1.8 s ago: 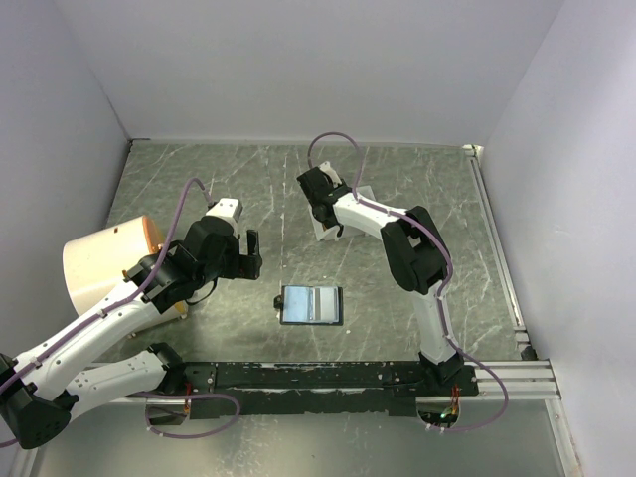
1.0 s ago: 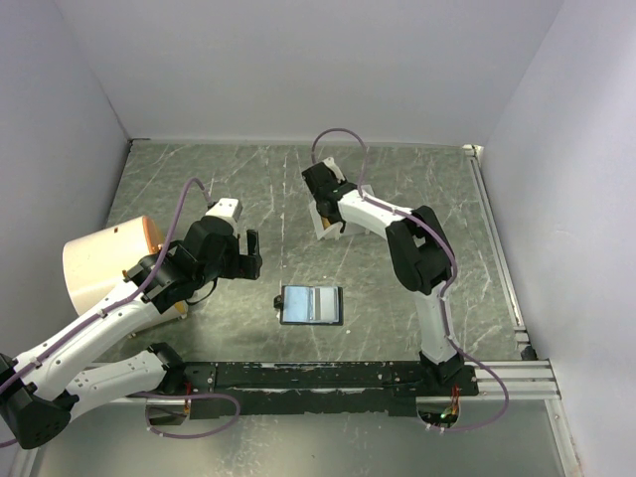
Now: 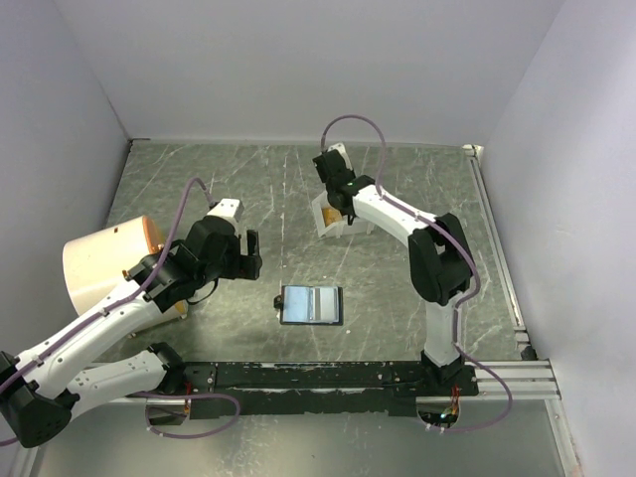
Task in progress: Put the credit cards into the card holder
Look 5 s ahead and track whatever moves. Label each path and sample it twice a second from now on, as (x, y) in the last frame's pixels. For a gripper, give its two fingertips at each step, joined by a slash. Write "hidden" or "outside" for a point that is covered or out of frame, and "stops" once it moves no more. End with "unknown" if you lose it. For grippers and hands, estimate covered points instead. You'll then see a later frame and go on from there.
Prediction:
black credit card: hidden hidden (332, 251) (317, 276) (314, 293) (315, 298) (316, 299) (317, 302) stops
robot's left gripper: (229, 257)/(261, 261) (251, 272)/(276, 275) (267, 287)/(291, 288) (271, 296)/(289, 296) (276, 303)/(276, 303) (273, 306)/(273, 306) (272, 306)/(272, 306) (271, 306)/(271, 306) (270, 307)/(271, 307) (280, 292)/(289, 291) (285, 308)/(285, 308)
robot's right gripper: (352, 197)/(353, 197) (347, 206)/(349, 206) (334, 246)/(335, 246) (318, 272)/(319, 273) (318, 289)/(320, 289) (320, 293)/(322, 293) (322, 294)/(324, 294) (323, 297)/(325, 297) stops

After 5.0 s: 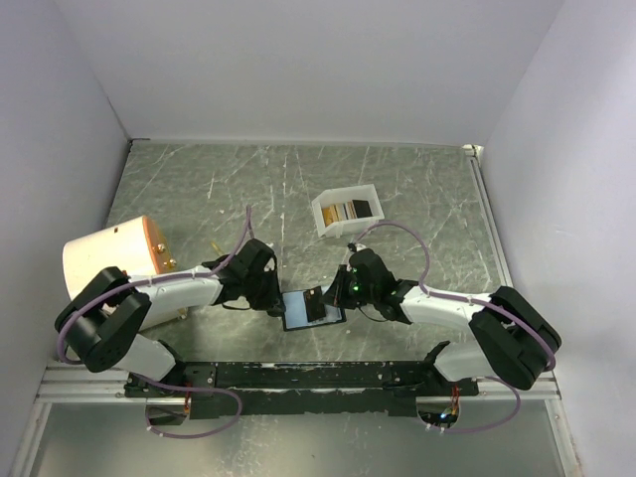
black credit card: (314, 304) (315, 306) (315, 307) (314, 307) (313, 308) (311, 308) (309, 308) (303, 309) (299, 309) stops
robot's right gripper: (321, 300)/(322, 300) (323, 303)/(324, 303) (322, 303)/(323, 303) (322, 301)/(323, 301) (318, 302)/(320, 303) (318, 298)/(326, 299) (311, 299)/(319, 300) (305, 302)/(313, 303) (302, 305)/(309, 305) (301, 306)/(306, 306) (303, 296)/(312, 295)

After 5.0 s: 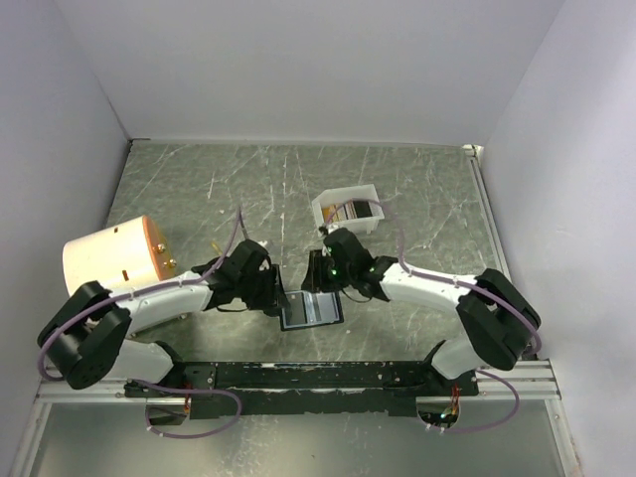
white card tray: (348, 211) (348, 211) (348, 211) (348, 211) (348, 211) (349, 210) (352, 208) (357, 208) stops
robot's left gripper: (275, 306)/(289, 304) (263, 267)/(292, 268) (239, 258)/(271, 263) (234, 256)/(267, 262) stops
robot's right gripper: (303, 286)/(312, 285) (325, 215)/(345, 214) (329, 206)/(354, 200) (328, 211)/(354, 203) (335, 213)/(359, 204) (351, 205)/(366, 198) (358, 204)/(368, 199) (368, 204)/(376, 200) (372, 204)/(380, 201) (376, 206)/(383, 204) (378, 204)/(383, 203)

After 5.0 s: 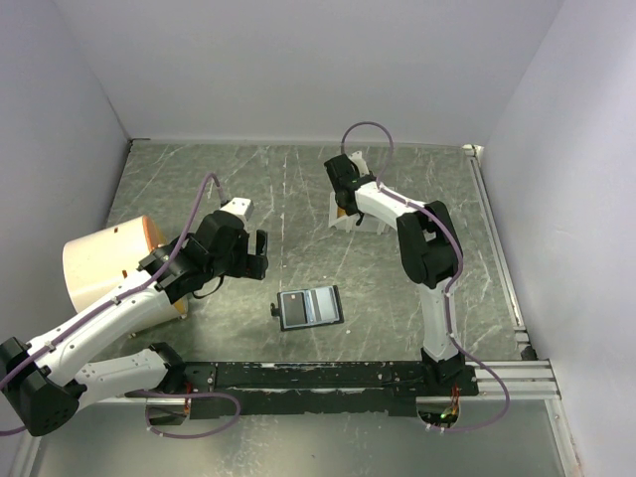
robot's left gripper: (233, 257)/(266, 262) (233, 257)/(266, 262) (233, 257)/(266, 262) (233, 257)/(266, 262) (234, 257)/(267, 263) (237, 261)/(270, 265) (269, 270)/(294, 268) (282, 255)/(296, 251) (289, 248)/(297, 244) (294, 250)/(299, 247) (288, 256)/(299, 250)
robot's right gripper: (378, 204)/(383, 203) (377, 203)/(380, 202) (376, 201)/(379, 200) (377, 202)/(378, 201) (375, 198)/(376, 197) (370, 187)/(371, 187) (347, 204)/(348, 203) (321, 232)/(321, 232) (315, 240)/(315, 241) stops

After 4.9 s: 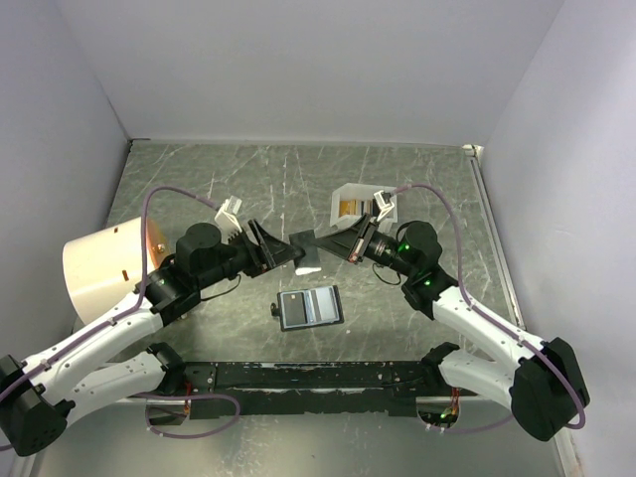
black credit card: (305, 252) (303, 252) (299, 259) (299, 276) (300, 293) (300, 307) (299, 309) (299, 309) (300, 308) stops
robot's left gripper: (287, 256)/(299, 250) (295, 251)/(296, 251) (292, 256)/(292, 256) (292, 279)/(292, 279) (296, 297)/(296, 297) (295, 303)/(295, 303) (294, 305)/(294, 305) (295, 305)/(295, 305) (295, 304)/(295, 304) (296, 302)/(296, 302) (298, 300)/(298, 300)
robot's right gripper: (315, 241)/(316, 241) (313, 241)/(313, 242) (313, 247)/(318, 250) (332, 270)/(345, 272) (335, 290)/(346, 292) (331, 300)/(339, 300) (332, 300)/(337, 301) (332, 302)/(337, 302) (331, 303)/(336, 303) stops

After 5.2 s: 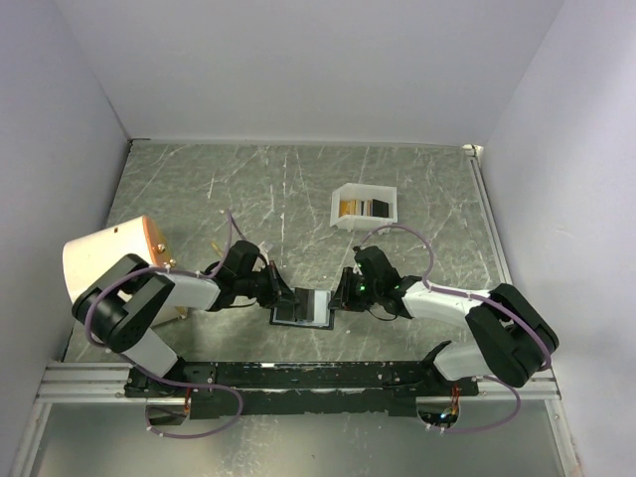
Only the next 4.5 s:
black credit card: (304, 305) (306, 307) (304, 306) (307, 306) (313, 307) stops
robot's left gripper: (299, 302)/(299, 302) (299, 306)/(304, 303) (290, 303)/(301, 297) (297, 303)/(302, 301) (303, 304)/(303, 304) (306, 306)/(308, 304) (303, 304)/(312, 300) (280, 293)/(296, 289) (260, 304)/(280, 300) (263, 306)/(273, 304)

